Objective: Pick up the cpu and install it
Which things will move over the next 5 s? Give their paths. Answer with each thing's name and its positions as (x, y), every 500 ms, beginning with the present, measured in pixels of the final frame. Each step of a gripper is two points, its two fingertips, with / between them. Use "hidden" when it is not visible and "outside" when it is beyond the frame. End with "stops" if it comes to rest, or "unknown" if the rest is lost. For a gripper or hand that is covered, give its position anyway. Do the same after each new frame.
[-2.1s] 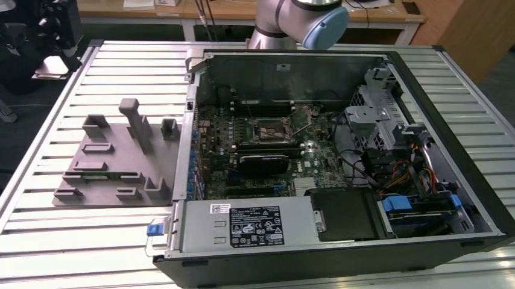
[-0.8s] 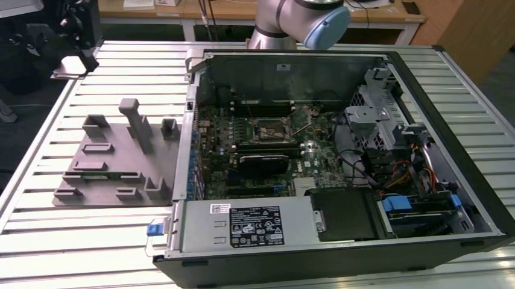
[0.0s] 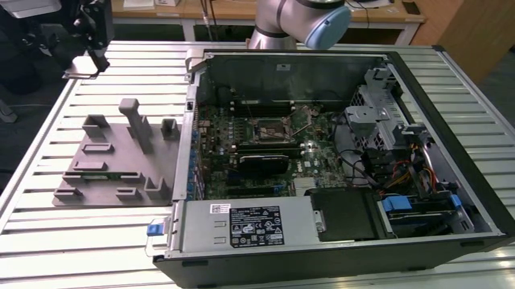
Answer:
silver square CPU: (82, 67) (89, 67) (96, 67) (103, 67) (110, 67) (115, 67) (120, 67) (126, 67) (133, 67) (140, 67) (147, 67)
gripper: (107, 76)/(77, 75) (114, 76)/(84, 75) (121, 76)/(91, 75) (127, 77)/(97, 75) (133, 77)/(103, 75) (138, 77)/(108, 75) (143, 77)/(113, 75) (148, 77)/(119, 75) (154, 77)/(125, 75) (161, 77)/(132, 75) (167, 77)/(138, 75)

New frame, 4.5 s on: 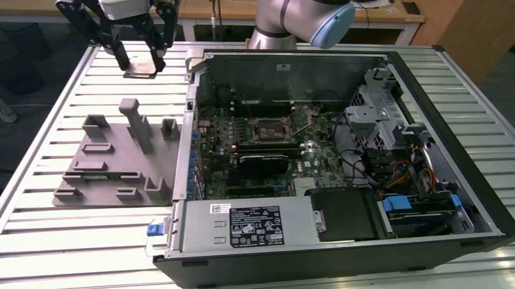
silver square CPU: (140, 67) (147, 67) (153, 67) (160, 67) (167, 67) (174, 67) (181, 67) (189, 67) (197, 68) (205, 68) (213, 69)
gripper: (161, 77)/(132, 75) (167, 77)/(138, 75) (173, 77)/(144, 75) (179, 77)/(150, 75) (185, 77)/(156, 75) (191, 77)/(163, 75) (199, 77)/(170, 75) (207, 77)/(179, 75) (215, 78)/(187, 76) (221, 79)/(193, 77) (228, 80)/(200, 78)

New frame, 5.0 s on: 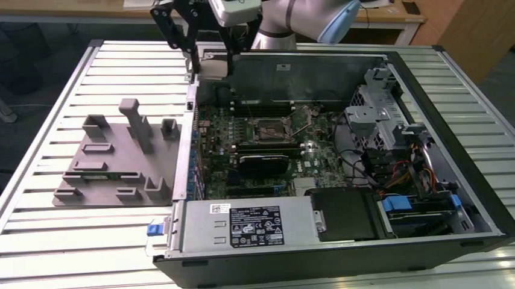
silver square CPU: (213, 69) (221, 71) (229, 74) (237, 77) (246, 80) (255, 84) (261, 88) (265, 92) (267, 95) (268, 99) (269, 101)
gripper: (228, 80)/(200, 78) (235, 82)/(207, 80) (243, 83)/(215, 82) (250, 86)/(223, 85) (259, 90)/(232, 88) (267, 93)/(241, 92) (273, 97)/(248, 96) (276, 101)/(251, 99) (278, 104)/(254, 102) (280, 107)/(255, 105) (280, 109)/(256, 107)

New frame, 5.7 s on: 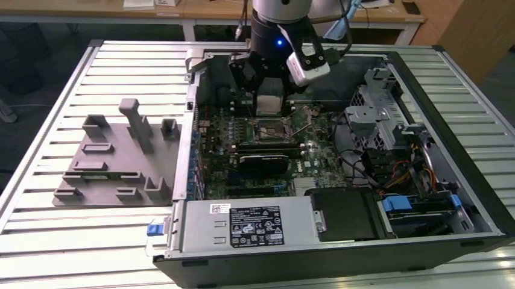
silver square CPU: (269, 104) (269, 106) (270, 109) (270, 111) (270, 113) (271, 115) (272, 116) stops
gripper: (279, 112)/(256, 111) (279, 114)/(256, 113) (280, 115)/(257, 114) (280, 117)/(257, 116) (279, 119)/(257, 118) (279, 121)/(258, 120) (281, 122)/(259, 121) stops

